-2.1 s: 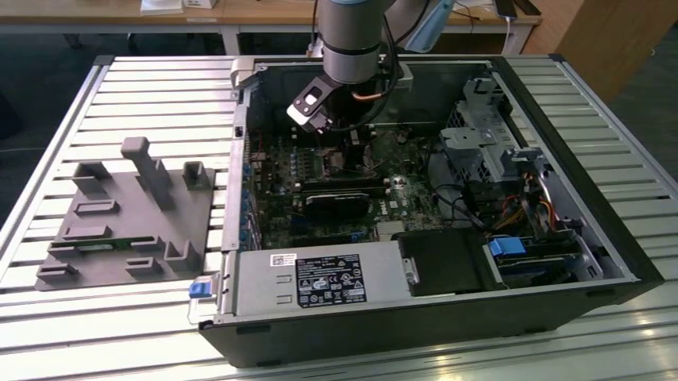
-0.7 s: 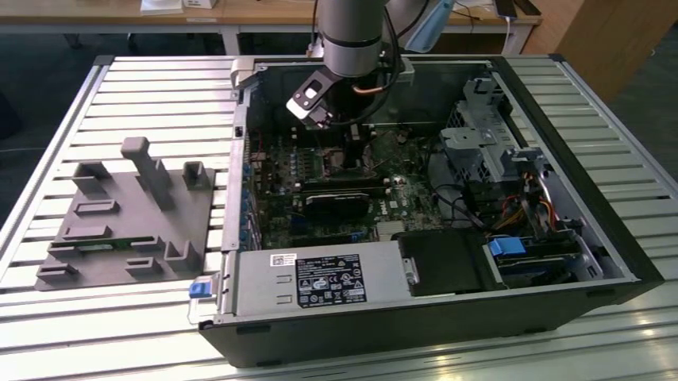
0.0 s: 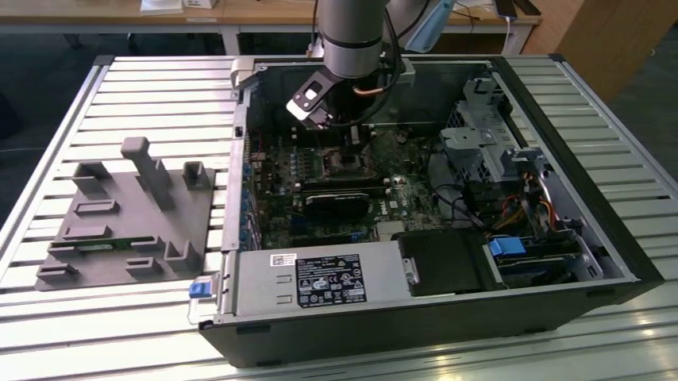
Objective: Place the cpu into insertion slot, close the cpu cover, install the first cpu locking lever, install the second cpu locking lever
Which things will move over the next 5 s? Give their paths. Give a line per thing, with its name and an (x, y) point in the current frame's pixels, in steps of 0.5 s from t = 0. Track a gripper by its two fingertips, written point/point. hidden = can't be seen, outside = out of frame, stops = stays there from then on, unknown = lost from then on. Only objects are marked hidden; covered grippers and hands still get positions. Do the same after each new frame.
gripper: (348, 169)/(346, 160) (347, 165)/(347, 164) (347, 165)/(347, 164) (347, 164)/(347, 163) (347, 164)/(347, 163) (347, 162)/(347, 161) (347, 160)/(347, 159) (348, 156)/(348, 155) (348, 151)/(348, 150) (349, 145)/(348, 144) (349, 140)/(348, 139)

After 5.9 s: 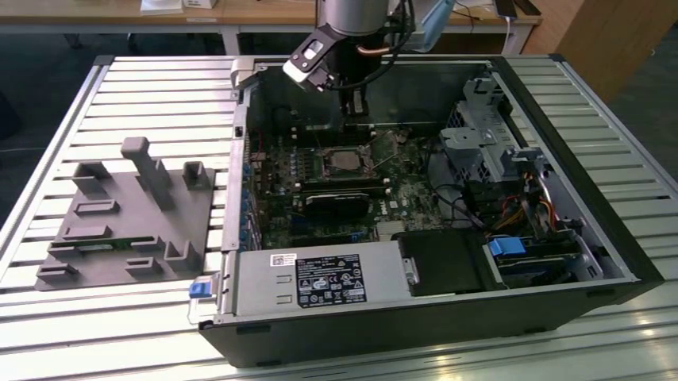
gripper: (349, 141)/(349, 140) (352, 141)/(352, 140) (359, 141)/(359, 140) (364, 140)/(364, 139) (368, 140)/(368, 139) (373, 140)/(372, 139) (377, 140)/(377, 139) (381, 139)/(381, 138) (385, 139)/(384, 138) (392, 138)/(391, 137) (396, 138)/(395, 138)

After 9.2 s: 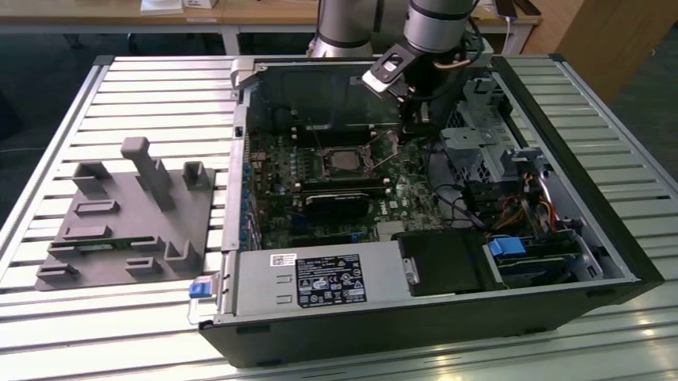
gripper: (402, 146)/(402, 145) (401, 146)/(400, 146) (396, 147)/(396, 146) (393, 148)/(393, 147) (390, 148)/(390, 147) (388, 149)/(388, 148) (385, 150)/(385, 149) (383, 150)/(383, 149) stops

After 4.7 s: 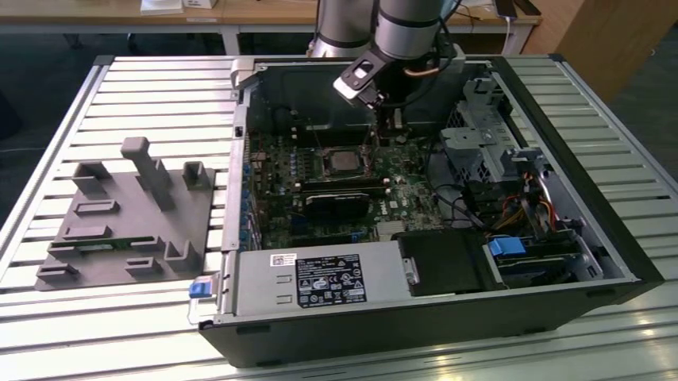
metal CPU socket cover: (370, 146) (369, 146) (368, 146) (367, 146) (363, 148) (350, 156) (345, 160) stops
gripper: (380, 151)/(380, 150) (379, 152)/(378, 151) (377, 152)/(377, 151) (375, 152)/(374, 152) (373, 153)/(373, 152) (371, 153)/(371, 152) (369, 155)/(369, 154) (364, 156)/(364, 155) (360, 157)/(360, 156) (357, 159)/(356, 158) (354, 160)/(354, 159)

